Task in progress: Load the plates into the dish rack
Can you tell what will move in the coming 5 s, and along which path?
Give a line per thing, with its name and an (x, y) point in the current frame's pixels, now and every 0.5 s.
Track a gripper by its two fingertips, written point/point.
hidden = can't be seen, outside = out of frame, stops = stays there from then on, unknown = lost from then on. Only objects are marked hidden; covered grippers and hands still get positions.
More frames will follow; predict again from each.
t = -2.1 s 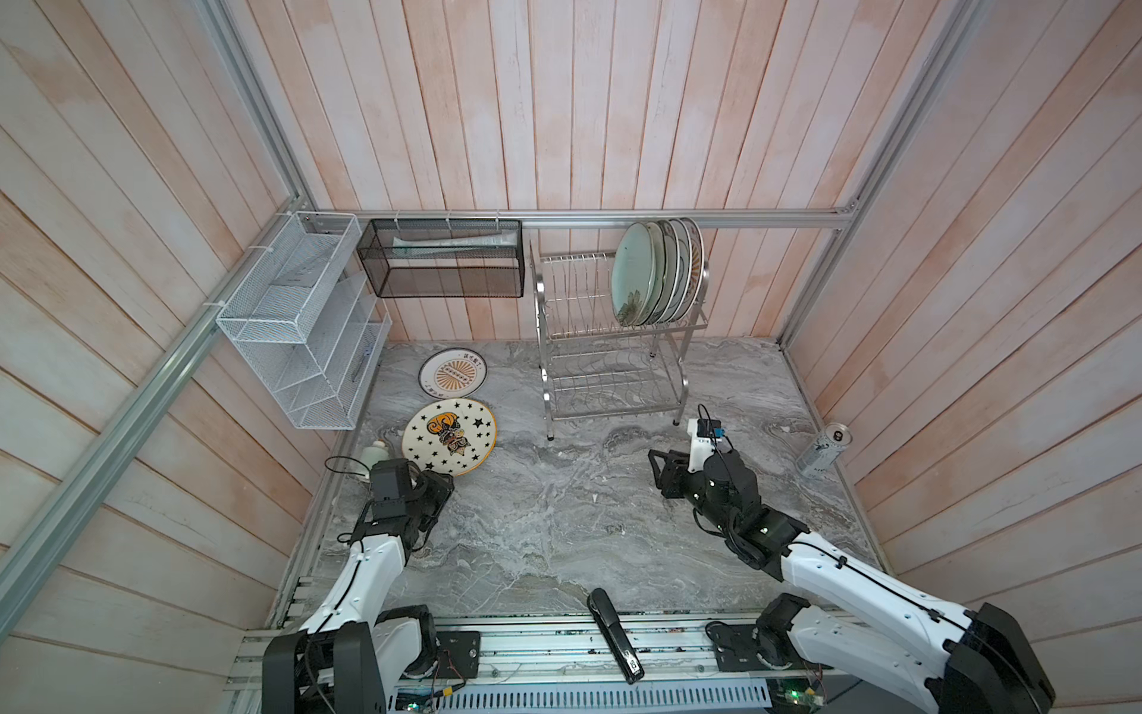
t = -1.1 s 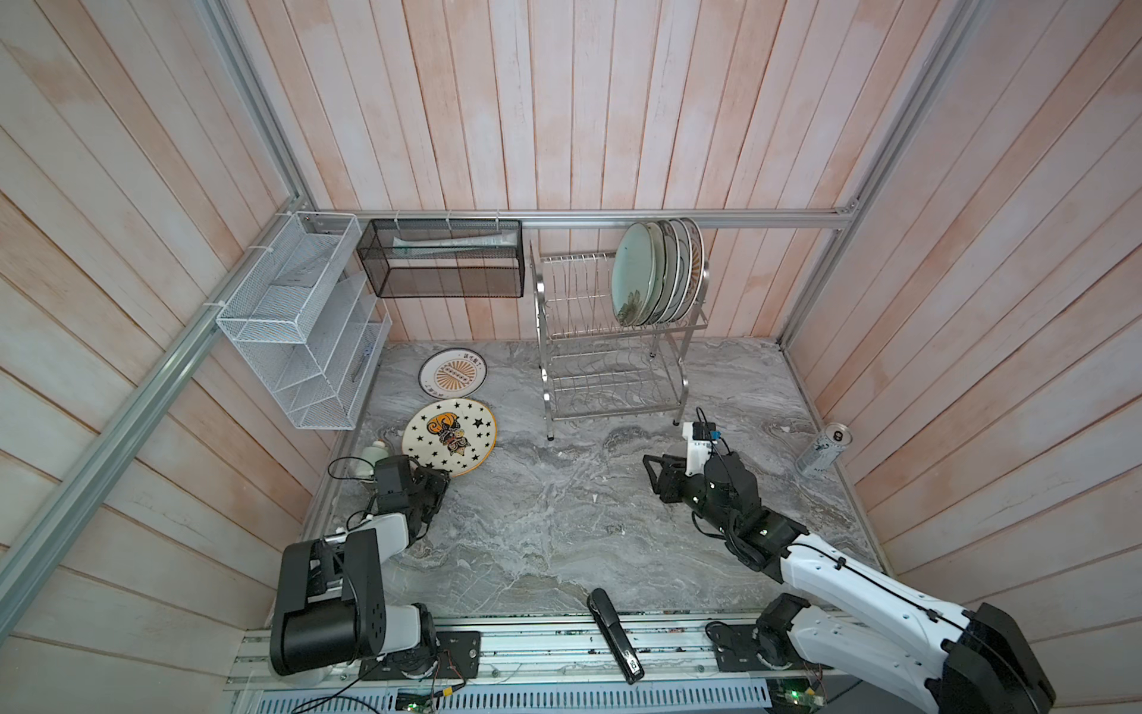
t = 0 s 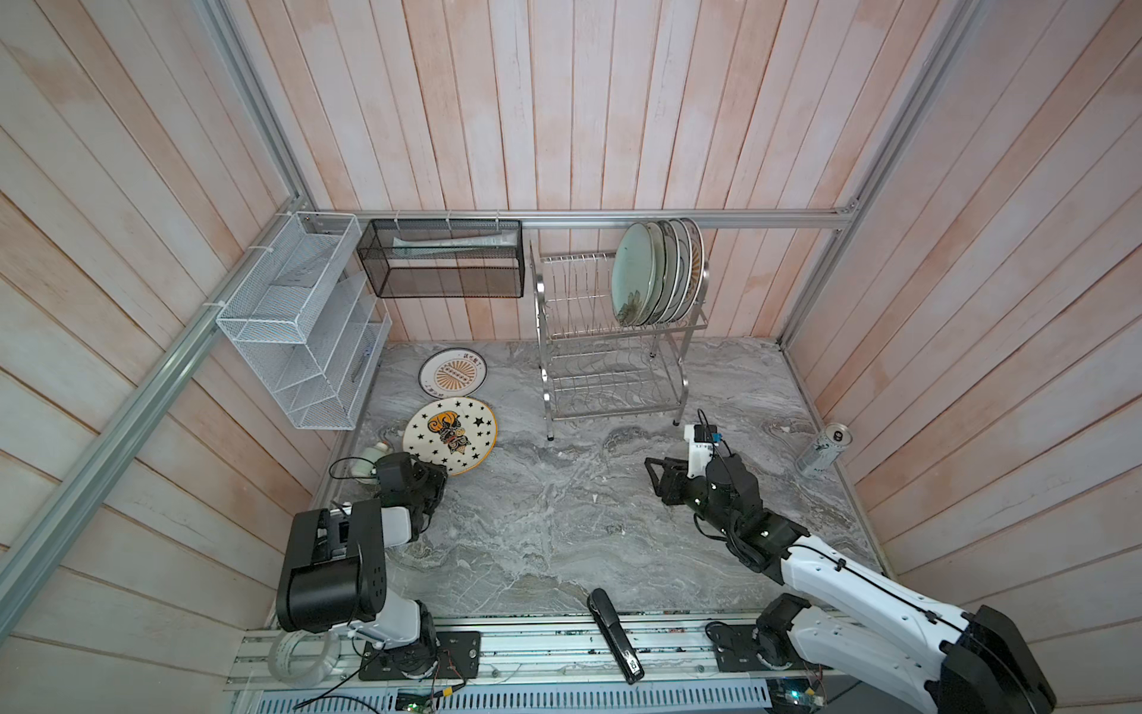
cream plate with black stars and orange cat: (450, 436) (455, 432) (469, 426) (477, 435) (490, 452) (503, 469) (526, 481) (551, 491) (572, 489) (583, 488) (589, 488)
robot's left gripper: (442, 474)/(444, 467) (443, 469)/(444, 466) (456, 457)/(456, 456) (457, 463)/(457, 461) (466, 479)/(466, 478) (474, 496)/(475, 495) (487, 507)/(488, 506) (515, 510)/(516, 509) (536, 498)/(537, 497) (546, 494)/(547, 493) (550, 495)/(551, 494)
robot's right gripper: (646, 459)/(662, 459) (646, 459)/(662, 459) (647, 458)/(663, 458) (648, 457)/(663, 457) (641, 461)/(656, 461) (636, 453)/(651, 454) (636, 453)/(650, 453) (620, 467)/(633, 468) (626, 487)/(638, 489) (630, 483)/(641, 485) (625, 487)/(634, 491)

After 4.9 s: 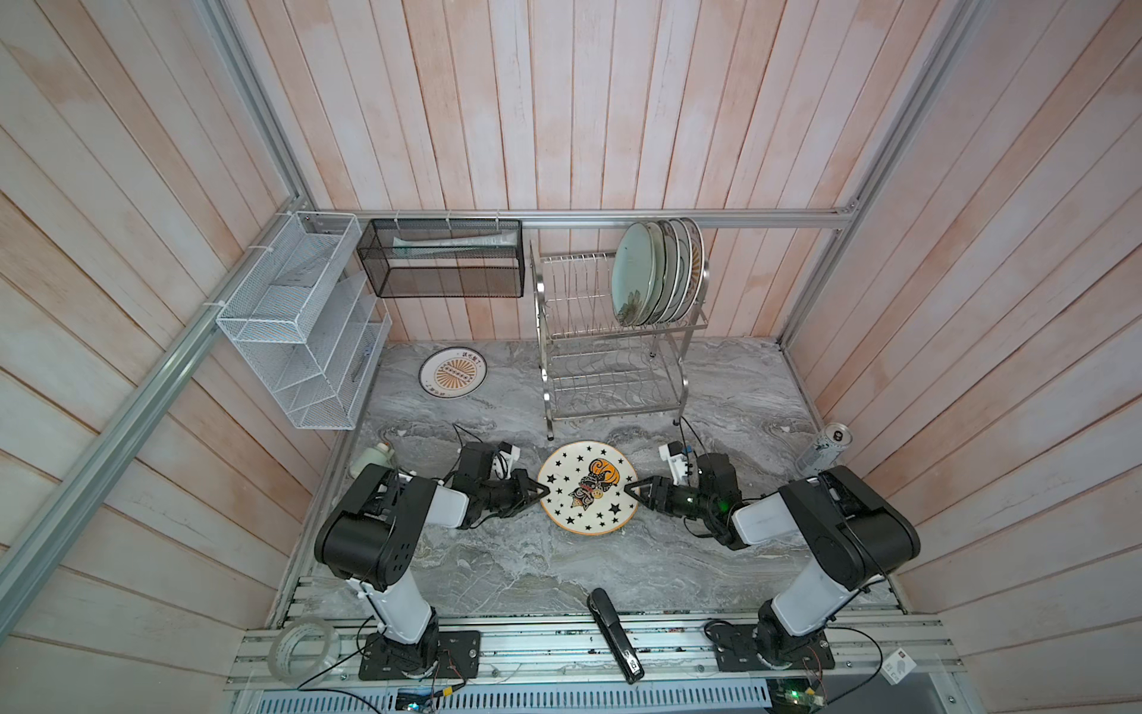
cream plate with black stars and orange cat: (587, 487) (596, 493) (600, 494) (601, 491) (603, 486) (603, 478) stops
robot's left gripper: (548, 493)/(549, 493) (556, 498)/(557, 498) (559, 499)/(560, 498) (560, 497)/(560, 496) (562, 490)/(562, 489) (562, 483)/(563, 483) (562, 478)/(563, 478) stops
robot's right gripper: (626, 487)/(635, 491) (623, 485)/(631, 491) (625, 485)/(632, 491) (627, 483)/(633, 490) (630, 477)/(635, 483) (631, 472)/(636, 476) (633, 468)/(637, 471) (635, 466)/(640, 469) (629, 465)/(634, 468) stops

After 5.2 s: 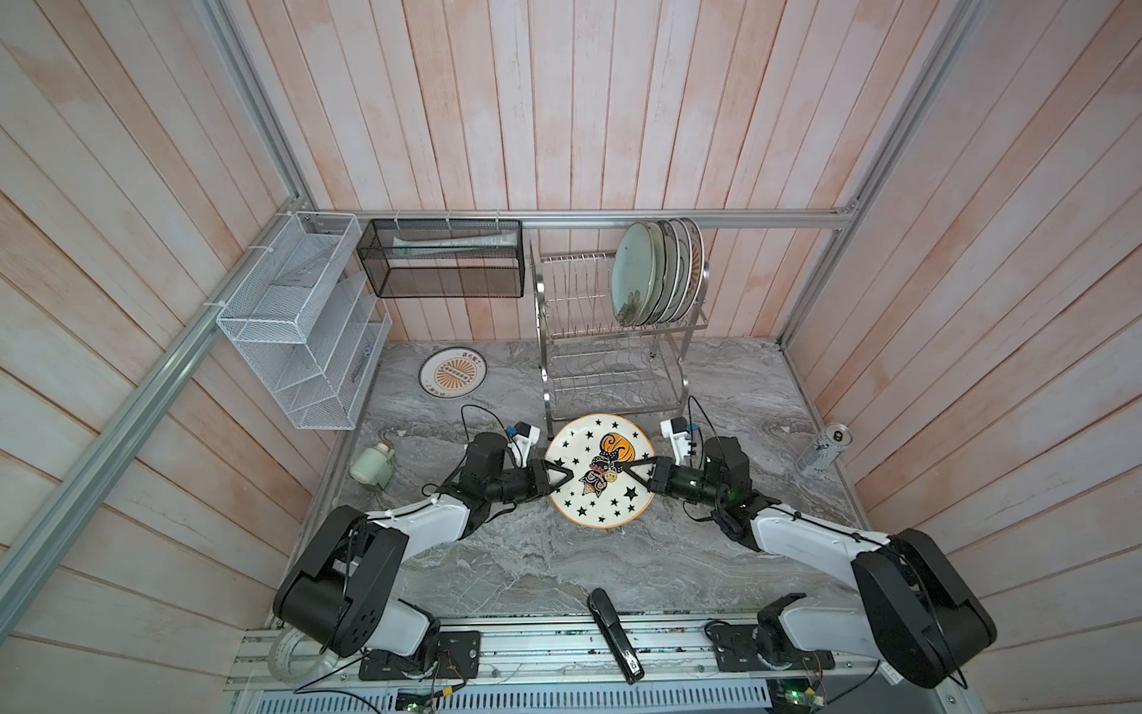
cream plate with black stars and orange cat: (601, 471) (605, 464) (613, 443) (621, 416) (622, 375) (623, 334) (621, 248) (603, 223) (601, 237) (601, 237) (600, 247)
robot's left gripper: (566, 478)/(573, 475) (564, 473)/(574, 470) (558, 470)/(568, 468) (555, 467)/(565, 467) (555, 469)/(565, 470) (552, 468)/(562, 469) (541, 473)/(553, 475) stops
robot's right gripper: (624, 465)/(626, 466) (630, 460)/(633, 461) (641, 441)/(644, 442) (648, 416)/(650, 417) (648, 398)/(650, 398) (654, 339)/(656, 338) (650, 254)/(654, 254) (627, 227)/(632, 227) (620, 238)/(627, 237) stops

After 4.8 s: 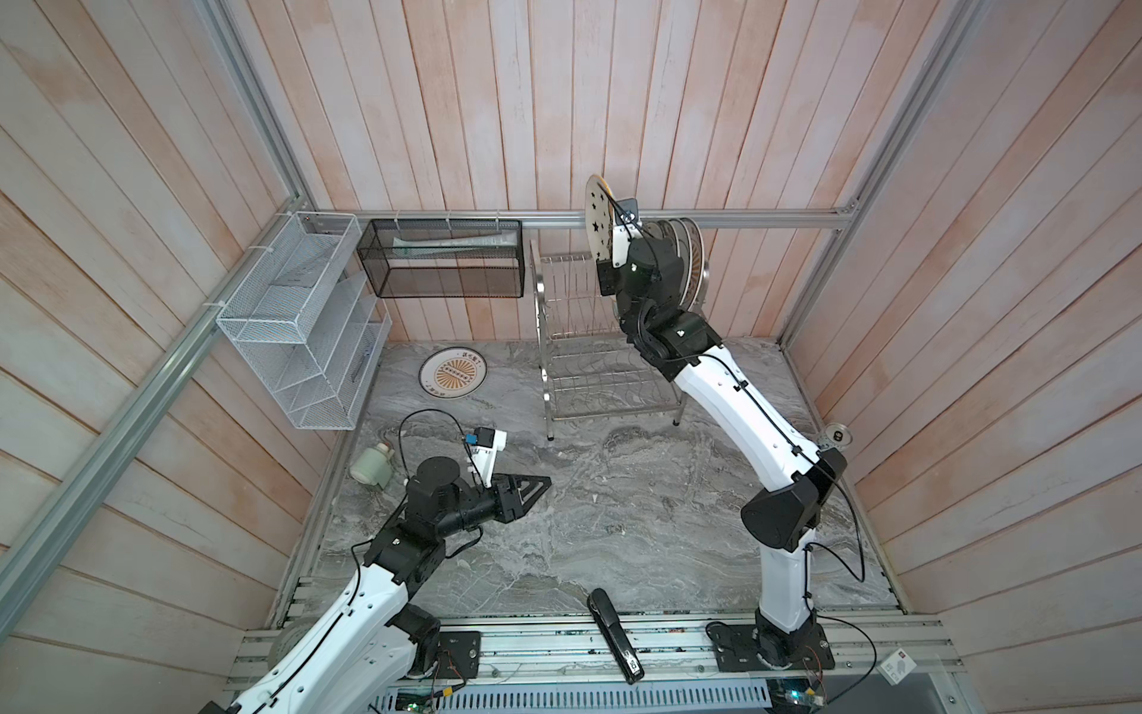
cream plate with black stars and orange cat: (601, 237) (598, 262) (601, 268) (601, 268) (604, 268) (608, 265) (611, 266) (614, 268) stops
robot's right gripper: (620, 238)/(627, 237) (613, 261)/(619, 259) (616, 265)/(622, 264) (616, 265)/(623, 264) (618, 266)/(624, 265) (622, 264)/(628, 263) (625, 267)/(631, 267) (626, 268)/(632, 267) (626, 265)/(632, 264) (622, 256)/(638, 256) (616, 253)/(640, 252)

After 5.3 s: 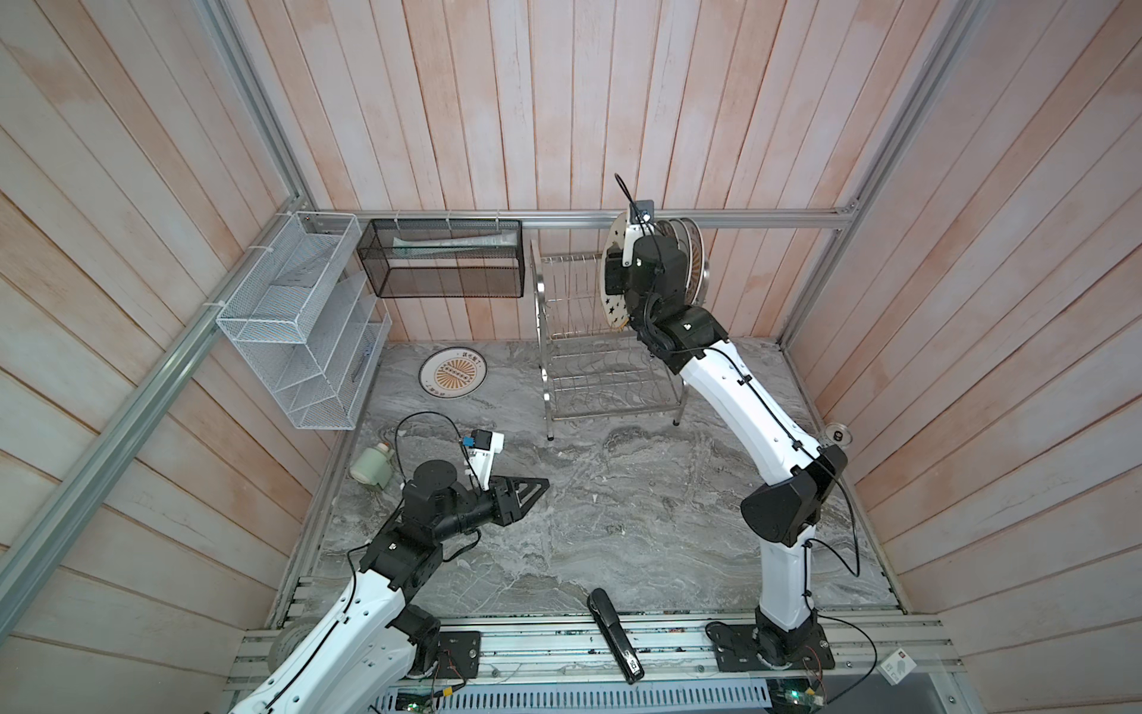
robot's left gripper: (536, 482)/(548, 484) (527, 477)/(540, 477) (511, 457)/(527, 454) (493, 450)/(509, 442) (468, 453)/(480, 439) (459, 456)/(469, 440) (467, 435)/(476, 420) (477, 428)/(483, 414) (478, 420)/(482, 405) (473, 409)/(476, 394) (467, 406)/(468, 391)
robot's right gripper: (615, 245)/(642, 243) (630, 225)/(665, 220) (703, 276)/(741, 272) (678, 398)/(705, 391) (657, 450)/(676, 443) (661, 455)/(678, 448) (667, 461)/(684, 453) (668, 464)/(685, 457) stops

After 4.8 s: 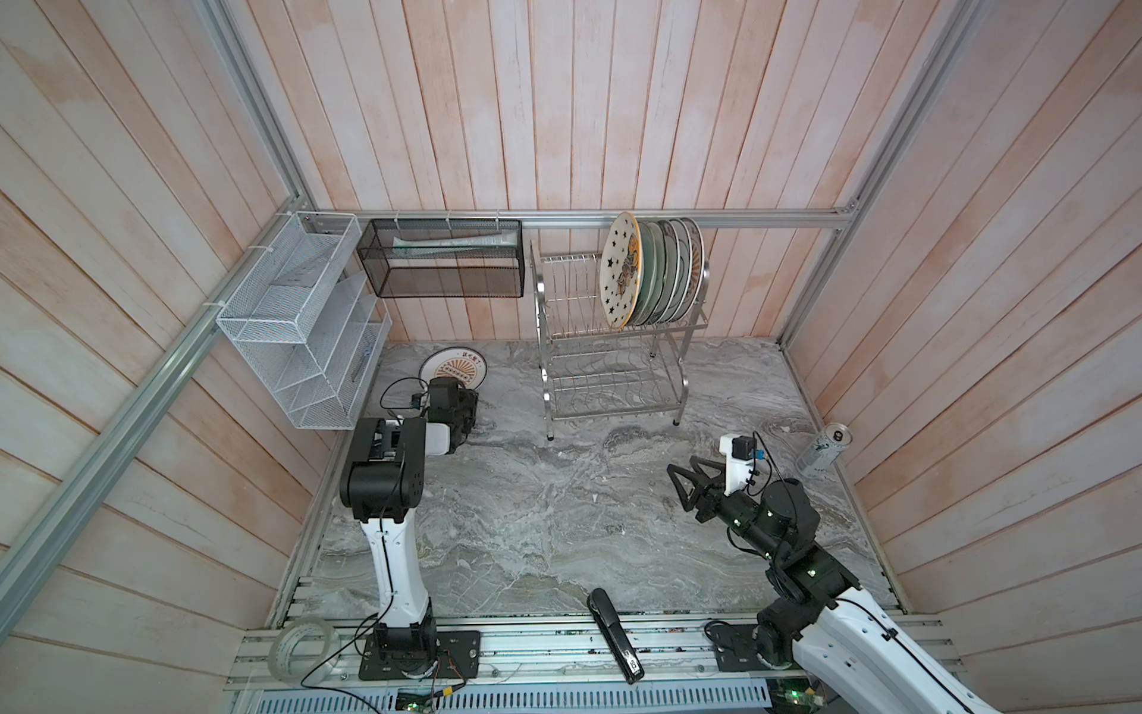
small white plate with orange pattern: (453, 371) (453, 371) (453, 371) (454, 370) (457, 369) (460, 376) (465, 382) (479, 387) (485, 403) (491, 430) (496, 453)
robot's left gripper: (470, 406)/(472, 391) (466, 402)/(466, 388) (467, 398)/(466, 388) (467, 396)/(467, 392) (466, 395)/(466, 394) (466, 405)/(466, 405) (471, 410)/(471, 410) (483, 412)/(483, 412) (484, 428)/(484, 428) (491, 456)/(492, 456) (498, 493)/(498, 492)

